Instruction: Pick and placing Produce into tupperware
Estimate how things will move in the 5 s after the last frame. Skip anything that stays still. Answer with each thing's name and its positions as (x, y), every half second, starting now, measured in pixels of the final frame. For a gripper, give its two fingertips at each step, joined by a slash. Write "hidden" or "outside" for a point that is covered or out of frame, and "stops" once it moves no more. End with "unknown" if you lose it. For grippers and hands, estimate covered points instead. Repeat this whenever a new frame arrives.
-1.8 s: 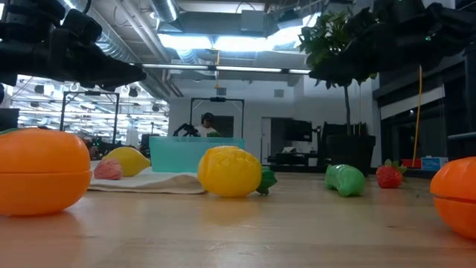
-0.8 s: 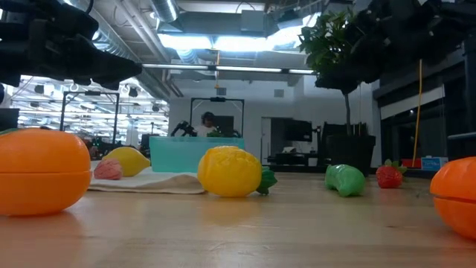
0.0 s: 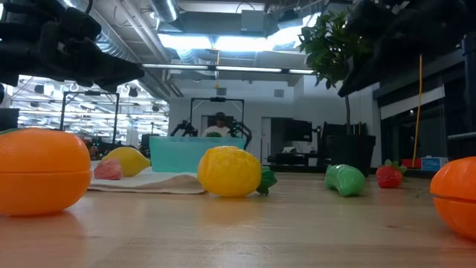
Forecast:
red toy strawberry: (390, 176) (390, 176) (390, 176) (390, 176) (390, 176) (386, 174) (367, 163) (349, 152) (332, 119) (329, 98) (327, 86)
robot's right gripper: (357, 92)/(342, 97) (386, 137)/(364, 136) (396, 163)/(372, 159) (404, 181)/(378, 176) (401, 194)/(376, 187) (397, 194)/(380, 189) (389, 192)/(379, 189) (353, 174)/(347, 172) (327, 118)/(324, 120) (320, 99)/(318, 103) (320, 87)/(317, 92)

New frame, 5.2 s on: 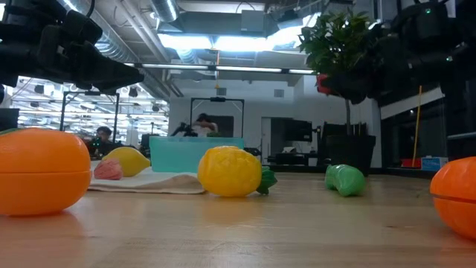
red toy strawberry: (326, 84) (325, 84) (317, 85) (293, 85) (264, 87) (244, 92) (229, 114) hidden hidden hidden hidden
robot's left gripper: (143, 79)/(138, 75) (145, 81)/(141, 78) (145, 81)/(142, 78) (145, 82)/(142, 78) (145, 82)/(142, 78) (144, 89)/(140, 86) (144, 89)/(140, 86) (144, 89)/(140, 86) (144, 89)/(140, 86) (145, 82)/(142, 79) (146, 79)/(142, 76)
robot's right gripper: (319, 84)/(317, 88) (316, 86)/(316, 90) (314, 84)/(314, 88) (276, 83)/(278, 86) (252, 88)/(256, 90) (242, 92)/(244, 95) (224, 121)/(227, 122) (220, 133)/(223, 134) (215, 123)/(221, 126) (245, 76)/(249, 80) (285, 77)/(287, 82)

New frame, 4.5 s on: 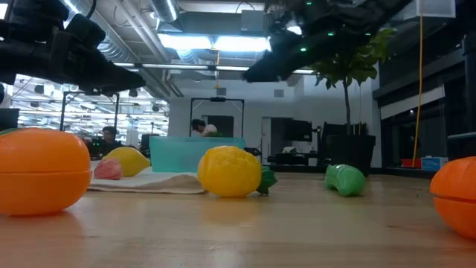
robot's left gripper: (145, 82)/(142, 79) (146, 79)/(142, 76) (133, 72)/(129, 67) (113, 103)/(110, 99) (109, 106)/(106, 104) (117, 106)/(111, 99) (127, 103)/(123, 91) (126, 120)/(127, 116) (129, 142)/(134, 141) (128, 147)/(133, 147) (128, 156)/(132, 159)
robot's right gripper: (245, 76)/(249, 80) (285, 77)/(287, 82) (298, 81)/(299, 85) (303, 74)/(297, 80) (304, 75)/(298, 81) (304, 75)/(298, 81) (303, 75)/(298, 81) (304, 75)/(298, 82) (305, 82)/(299, 89) stops

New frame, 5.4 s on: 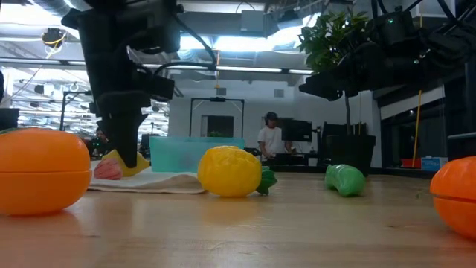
yellow toy lemon: (125, 162) (125, 162) (125, 162) (122, 162) (121, 156) (142, 126) (157, 95) (154, 76) (152, 71) (157, 80) (163, 89)
robot's left gripper: (128, 160)/(132, 165) (129, 161)/(131, 166) (125, 170)/(126, 176) (120, 172)/(119, 176) (118, 167)/(117, 169) (143, 139)/(141, 140) (165, 105)/(164, 101) (167, 85)/(162, 78) (167, 80)/(164, 73) (166, 87)/(170, 83) (171, 96)/(176, 93)

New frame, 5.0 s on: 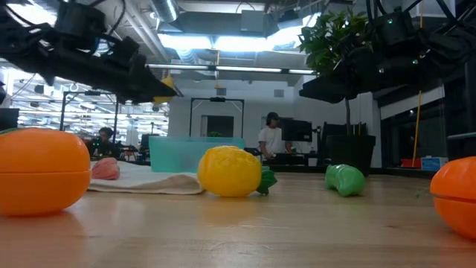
yellow toy lemon: (163, 89) (193, 94) (201, 106) (199, 110) (196, 120) (196, 138) hidden hidden hidden hidden hidden
robot's left gripper: (171, 96)/(176, 93) (199, 99)/(204, 97) (204, 112)/(209, 111) (198, 115)/(203, 114) (197, 133)/(202, 132) (195, 145)/(201, 145) (197, 138)/(203, 138) (195, 91)/(198, 88) (162, 79)/(159, 74) (130, 86)/(121, 80) (111, 94)/(104, 81)

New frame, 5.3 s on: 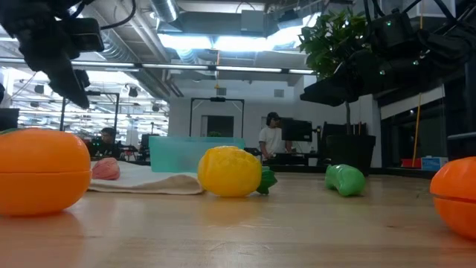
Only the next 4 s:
robot's left gripper: (86, 107)/(77, 94) (75, 126)/(69, 119) (68, 145)/(65, 147) (74, 150)/(71, 151) (72, 150)/(72, 151) (66, 158)/(63, 160) (67, 167)/(64, 171) stops

